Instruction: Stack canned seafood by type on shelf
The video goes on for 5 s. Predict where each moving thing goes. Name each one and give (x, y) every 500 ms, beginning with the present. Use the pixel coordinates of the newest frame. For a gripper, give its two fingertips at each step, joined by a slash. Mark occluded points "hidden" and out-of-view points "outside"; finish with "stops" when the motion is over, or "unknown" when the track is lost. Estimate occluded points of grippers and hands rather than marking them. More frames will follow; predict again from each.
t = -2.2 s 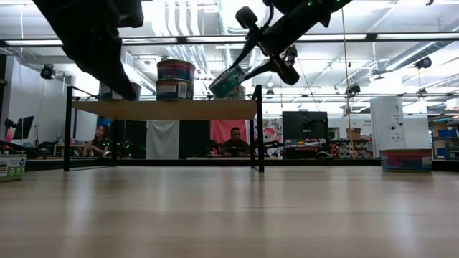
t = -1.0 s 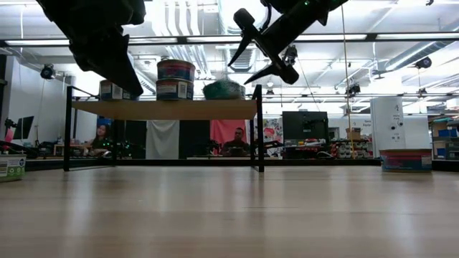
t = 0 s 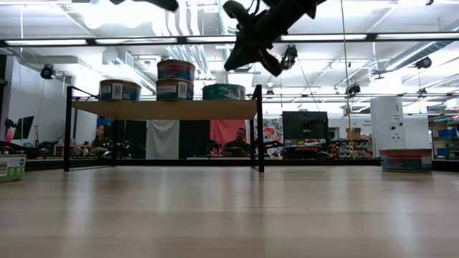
green and white can: (0, 168) (0, 168) (0, 168) (0, 168) (0, 168) (0, 168) (0, 168) (8, 170) (46, 172) (100, 175) (133, 176)
robot's left gripper: (176, 10)/(176, 10) outside outside outside (101, 17)/(101, 17) (9, 110)/(9, 110) outside (13, 158)/(13, 158) (50, 161)/(50, 161) (149, 160)/(149, 160) (158, 90)/(158, 90)
robot's right gripper: (226, 70)/(226, 70) (234, 88)/(234, 88) (238, 80)/(238, 80) (255, 33)/(255, 33) (275, 13)/(275, 13) (283, 28)/(283, 28) (281, 31)/(281, 31) (280, 30)/(280, 30) (290, 26)/(290, 26) (328, 40)/(328, 40) (299, 55)/(299, 55)

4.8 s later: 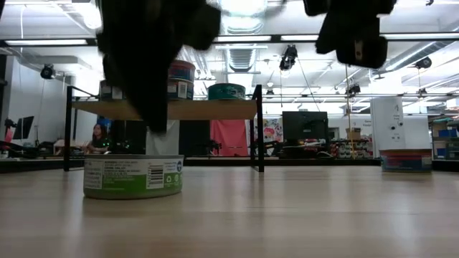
green and white can: (133, 176) (133, 176) (133, 176) (133, 176) (136, 176) (143, 176) (153, 176) (152, 176) (150, 174) (143, 166) (126, 146)
robot's left gripper: (157, 134)/(157, 134) (127, 76)/(127, 76) (104, 57)/(104, 57) (95, 123)/(95, 123) (89, 153)/(89, 153) (105, 157)/(105, 157) (117, 159)/(117, 159) (105, 155)/(105, 155) (102, 160)/(102, 160) (98, 163)/(98, 163) (89, 167)/(89, 167)
robot's right gripper: (320, 51)/(320, 51) (290, 59)/(290, 59) (258, 52)/(259, 52) (233, 106)/(233, 106) (231, 170)/(231, 170) (217, 182)/(217, 182) (203, 170)/(203, 170) (209, 175)/(209, 175) (199, 167)/(199, 167) (192, 159)/(192, 159) (158, 111)/(158, 111)

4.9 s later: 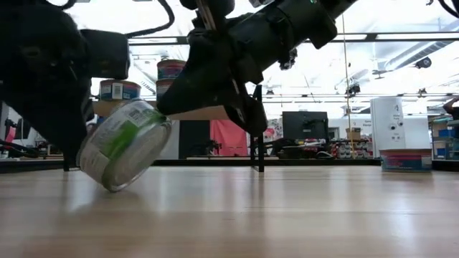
green and white can: (125, 145) (130, 149) (126, 147) (123, 144) (126, 144) (128, 145) (133, 145) (138, 146) (144, 139) (150, 130) (184, 80)
robot's left gripper: (88, 169)/(88, 169) (97, 158)/(97, 158) (99, 156)/(99, 156) (94, 153)/(94, 153) (88, 181)/(88, 181) (91, 184)/(91, 184) (94, 184)/(94, 184) (118, 169)/(118, 169) (122, 166)/(122, 166) (117, 137)/(117, 137) (117, 55)/(117, 55)
robot's right gripper: (161, 115)/(161, 115) (162, 119)/(162, 119) (150, 102)/(150, 102) (149, 101)/(149, 101) (151, 104)/(151, 104) (155, 107)/(160, 115) (147, 97)/(171, 132) (138, 86)/(165, 132) (132, 135)/(154, 161) (168, 126)/(176, 137) (230, 64)/(234, 71)

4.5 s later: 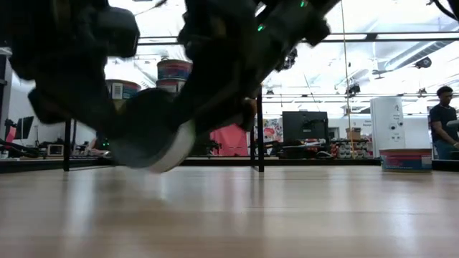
green and white can: (150, 130) (184, 80) (218, 30) (238, 0) hidden (240, 44) (237, 48) (232, 12) hidden hidden hidden
robot's left gripper: (117, 137)/(117, 137) (117, 55)/(117, 55) outside outside outside outside outside outside outside outside outside
robot's right gripper: (168, 126)/(176, 137) (230, 64)/(234, 71) (240, 6)/(245, 15) outside outside (256, 43)/(253, 37) (249, 59)/(246, 53) (240, 29)/(241, 23) outside outside outside

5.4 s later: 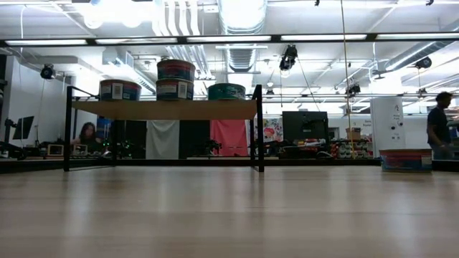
green and white can: hidden hidden hidden hidden hidden hidden hidden (239, 43) (232, 69) (231, 71) (229, 73)
robot's right gripper: outside outside outside outside outside outside outside (239, 49)/(238, 45) (233, 73)/(232, 68) (233, 77)/(231, 72) (234, 81)/(231, 68)

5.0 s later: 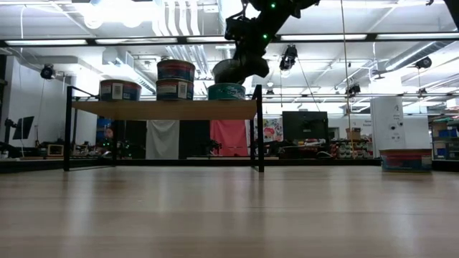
red and blue can: (406, 161) (406, 161) (406, 161) (406, 161) (406, 161) (406, 161) (406, 161) (406, 161) (403, 159) (386, 153) (363, 150)
robot's right gripper: (234, 81)/(231, 68) (234, 80)/(234, 66) (236, 82)/(237, 69) (234, 73)/(237, 64) (237, 65)/(241, 59) outside/(261, 5) (326, 37)/(333, 51) (374, 96)/(377, 97) (394, 118)/(394, 118) (389, 150)/(389, 150) (348, 150)/(348, 150)

